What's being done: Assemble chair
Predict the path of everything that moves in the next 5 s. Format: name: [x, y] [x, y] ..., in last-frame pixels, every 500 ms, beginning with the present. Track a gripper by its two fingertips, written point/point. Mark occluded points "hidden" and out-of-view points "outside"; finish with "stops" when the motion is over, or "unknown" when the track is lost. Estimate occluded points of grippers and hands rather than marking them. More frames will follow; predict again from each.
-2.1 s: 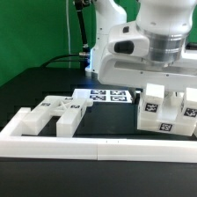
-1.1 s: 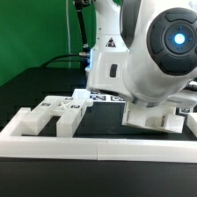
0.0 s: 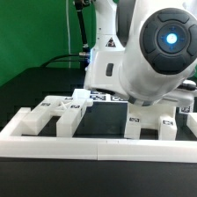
gripper: [118, 94]/[148, 99] [112, 95]/[143, 101] [111, 97]/[145, 101] [106, 94]/[140, 98] [84, 91]/[116, 94] [72, 95]/[105, 97] [62, 103]/[93, 105] [55, 107]/[87, 108] [54, 107]/[86, 109] [46, 112]/[78, 113] [52, 115]/[83, 117]

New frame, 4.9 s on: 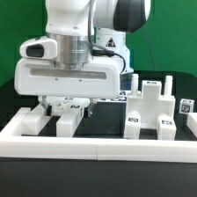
white chair backrest: [58, 113] [58, 113] [58, 113] [57, 114] [58, 114] [63, 108] [65, 88] [85, 67] [98, 61] [115, 59] [134, 58]
gripper: [50, 115]/[82, 116] [53, 119]/[84, 121] [55, 123]/[85, 124] [58, 123]/[82, 124] [64, 123]/[78, 124] [72, 119]/[86, 120] [73, 96]/[87, 97] [91, 72]/[107, 72] [107, 70]/[123, 70] [124, 65]/[140, 66] [149, 67]/[165, 67]

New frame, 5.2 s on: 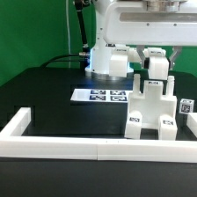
white chair backrest: [139, 60] [150, 62] [152, 66] [152, 67] [152, 68] [153, 68] [155, 67] [156, 67] [156, 67] stops
gripper: [149, 68]/[164, 68] [159, 70]/[174, 70] [162, 73]/[178, 74] [162, 75]/[177, 76] [163, 75]/[178, 76] [162, 75]/[177, 76] [166, 75]/[181, 75] stops

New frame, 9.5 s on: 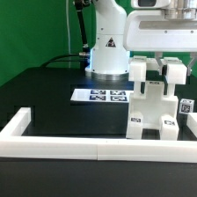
white chair backrest: [157, 68] [157, 68] [157, 68] [156, 72] [155, 76] [155, 79] [155, 82] [153, 86] [153, 88] stops
gripper: [167, 74]/[182, 75] [167, 74]/[182, 75] [167, 75]/[181, 75] [165, 77]/[180, 78] [164, 83]/[179, 84] [164, 86]/[179, 86] [165, 86]/[180, 87] [156, 86]/[189, 87] [156, 86]/[189, 87] [160, 73]/[195, 73] [171, 63]/outside

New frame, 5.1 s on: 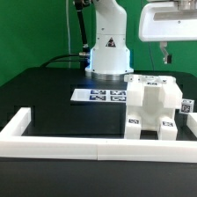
white chair seat with two legs: [151, 112] [151, 112] [151, 112] [151, 112] [151, 112] [151, 112] [150, 113] [146, 117] [144, 119] stops
white chair backrest: [153, 88] [153, 88] [153, 88] [153, 88] [153, 88] [153, 88] [152, 89] [148, 92] [145, 94] stops
gripper: [172, 63]/outside [172, 65]/outside [188, 71]/outside [189, 72]/outside [185, 79]/outside [179, 82]/outside [168, 83]/[195, 86] [162, 83]/[190, 86] [158, 85]/[186, 88] [160, 83]/[188, 86] [171, 84]/outside

